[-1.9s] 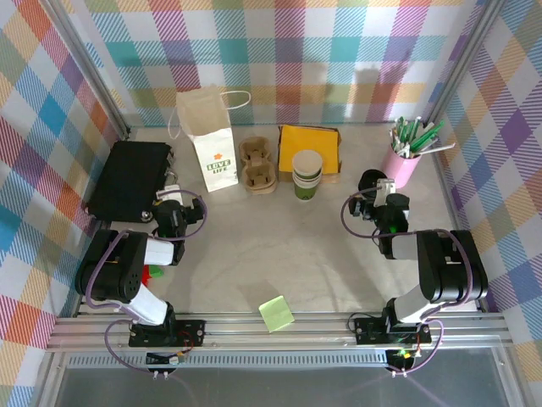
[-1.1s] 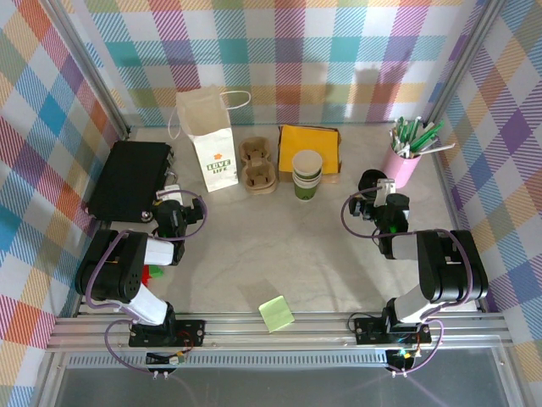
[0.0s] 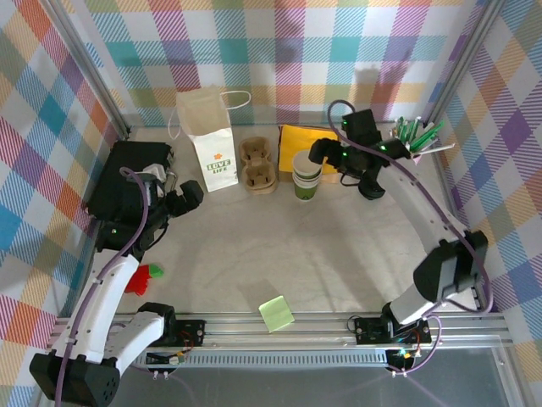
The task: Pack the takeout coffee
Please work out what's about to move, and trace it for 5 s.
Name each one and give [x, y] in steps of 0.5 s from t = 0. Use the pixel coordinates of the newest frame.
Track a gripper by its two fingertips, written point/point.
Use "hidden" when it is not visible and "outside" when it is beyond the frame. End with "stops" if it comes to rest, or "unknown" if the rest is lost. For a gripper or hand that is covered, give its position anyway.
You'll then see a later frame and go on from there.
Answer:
green paper cup: [307, 171] [307, 171] [307, 171] [307, 171] [307, 157] [304, 165] [298, 195] [296, 219] [294, 233] stops
robot's left gripper: [167, 200]/[196, 188] [179, 196]/[207, 187] [183, 197]/[210, 188] [185, 197]/[212, 189] [190, 198]/[216, 191] [189, 194]/[214, 187] [192, 202]/[216, 195] [190, 205]/[214, 197] [186, 206]/[211, 198] [183, 209]/[209, 201] [178, 207]/[205, 199]
robot's right gripper: [317, 155]/[342, 165] [311, 158]/[330, 163] [316, 161]/[327, 164] [319, 163]/[323, 164] [321, 151]/[321, 151] [329, 135]/[330, 135] [317, 178]/[317, 178] [308, 216]/[309, 215] [303, 223]/[307, 223] [295, 218]/[306, 216] [308, 192]/[327, 185]

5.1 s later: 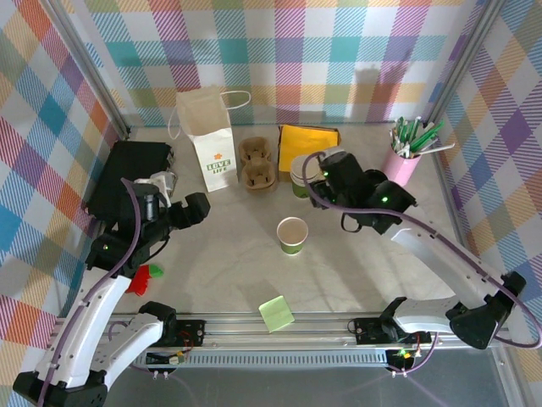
black cup lid: [373, 181] [373, 181] [373, 181] [373, 181] [373, 181] [373, 181] [375, 181] [377, 174] [361, 170] [329, 179] [310, 189]
robot's left gripper: [177, 207]/[204, 199] [179, 207]/[206, 199] [179, 206]/[205, 199] [179, 207]/[206, 200] [179, 207]/[206, 200] [180, 207]/[207, 200] [179, 207]/[207, 200] [180, 207]/[207, 200] [187, 203]/[212, 197] [251, 198]/[277, 208] [288, 191]/[312, 204]
robot's right gripper: [317, 187]/[338, 181] [369, 173]/[391, 174] [359, 177]/[376, 178] [359, 176]/[373, 178] [361, 173]/[372, 175] [362, 177]/[371, 179] [363, 179]/[367, 180] [366, 172]/[368, 172] [358, 160]/[359, 160] [319, 171]/[319, 171] [302, 186]/[302, 186]

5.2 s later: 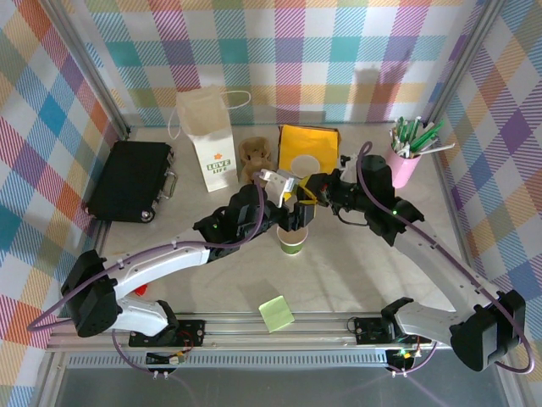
black cup lid: [306, 192] [306, 193] [296, 190] [276, 184] [274, 190] [272, 191] [272, 191] [270, 191] [270, 194] [278, 200] [286, 206]
robot's left gripper: [293, 191]/[313, 202] [300, 193]/[306, 197] [291, 190]/[296, 191] [266, 188]/[269, 187] [265, 196]/[267, 194] [264, 199]/[266, 195] [264, 198]/[266, 194] [263, 196]/[265, 193] [228, 187]/[241, 176] [203, 189]/[220, 187] [231, 196]/[248, 199]
robot's right gripper: [301, 185]/[302, 185] [301, 183]/[301, 183] [312, 175]/[320, 181] [311, 196]/[320, 186] [283, 219]/[288, 204] [278, 210]/[282, 197] [278, 209]/[280, 201] [278, 204]/[279, 200] [278, 203]/[279, 200] [295, 194]/[296, 193] [301, 193]/[302, 194]

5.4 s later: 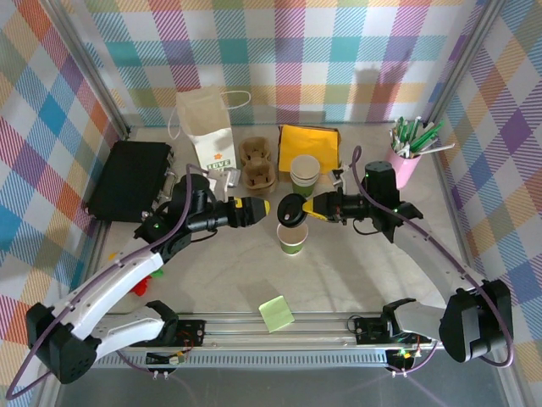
black cup lid: [292, 210] [293, 219] [293, 225] stops
robot's left gripper: [252, 204]/[267, 205] [261, 214]/[274, 211] [264, 216]/[276, 213] [264, 217]/[276, 214] [264, 217]/[276, 214] [265, 219]/[277, 216] [265, 222]/[278, 218] [264, 220]/[279, 217] [264, 216]/[281, 217] [265, 222]/[282, 224] [268, 221]/[284, 223]
robot's right gripper: [305, 208]/[305, 209] [306, 219]/[306, 219] [305, 222]/[306, 223] [305, 224]/[307, 227] [305, 225]/[309, 229] [305, 224]/[309, 229] [304, 226]/[309, 231] [303, 222]/[308, 227] stops

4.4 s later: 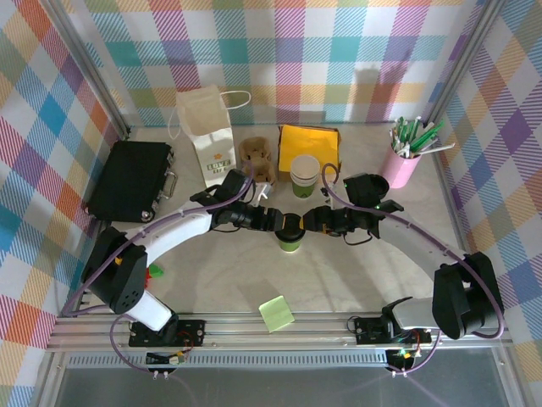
robot's left gripper: [264, 222]/[282, 223] [267, 222]/[283, 223] [269, 218]/[285, 220] [271, 218]/[285, 219] [271, 219]/[284, 220] [271, 219]/[284, 221] [273, 222]/[284, 223] [276, 223]/[288, 225] [263, 221]/[279, 223] [228, 201]/[246, 202] [206, 204]/[227, 206]
robot's right gripper: [301, 226]/[311, 228] [300, 226]/[311, 228] [300, 224]/[311, 227] [300, 225]/[311, 228] [301, 225]/[311, 227] [301, 226]/[312, 228] [301, 227]/[310, 229] [299, 230]/[309, 232] [303, 224]/[318, 225] [295, 224]/[316, 219] [282, 228]/[312, 221]

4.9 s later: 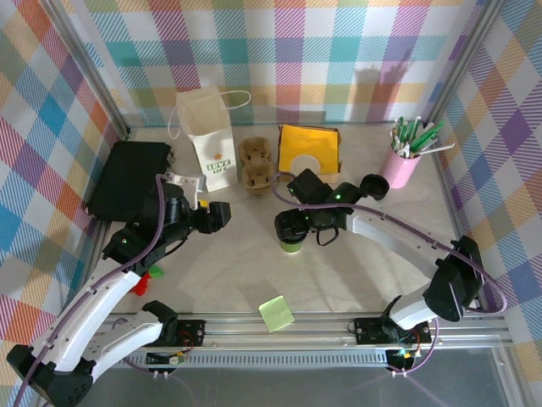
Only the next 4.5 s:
green paper cup: [291, 235] [291, 235] [291, 235] [291, 235] [291, 235] [293, 233] [328, 222] [363, 214] [385, 209] [389, 208]
black cup lid: [291, 230] [291, 230] [291, 230] [291, 230] [291, 230] [293, 228] [329, 216] [365, 208] [387, 203] [391, 201]
robot's right gripper: [283, 229]/[313, 222] [278, 227]/[310, 219] [279, 231]/[307, 224] [281, 231]/[306, 226] [280, 232]/[306, 226] [282, 231]/[305, 226] [321, 218]/[344, 216] [357, 206]/[380, 210] [382, 199]/[405, 207] [382, 195]/[408, 204]

